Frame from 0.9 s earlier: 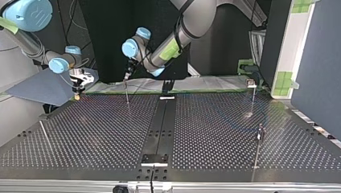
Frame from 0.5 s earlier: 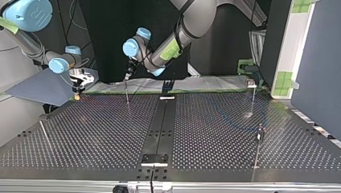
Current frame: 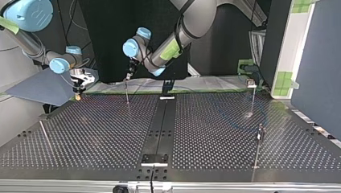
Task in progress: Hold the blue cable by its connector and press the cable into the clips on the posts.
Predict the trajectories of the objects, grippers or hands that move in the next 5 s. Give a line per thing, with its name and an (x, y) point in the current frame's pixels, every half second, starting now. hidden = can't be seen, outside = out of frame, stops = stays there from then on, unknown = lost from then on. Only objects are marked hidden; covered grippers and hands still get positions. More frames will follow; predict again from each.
robot's left gripper: (130, 76) (131, 75) (131, 78) (136, 86) (138, 80) (143, 76) (148, 71) (153, 67) (160, 63) (169, 57) (179, 46)
robot's right gripper: (81, 96) (82, 96) (82, 96) (83, 96) (83, 96) (84, 96) (84, 96) (86, 96) (89, 97) (93, 95) (92, 101)

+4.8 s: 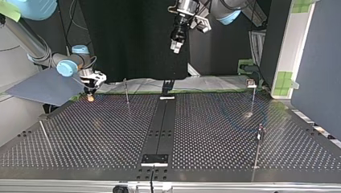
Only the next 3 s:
robot's left gripper: (175, 50) (181, 44) stops
robot's right gripper: (93, 97) (91, 104) stops

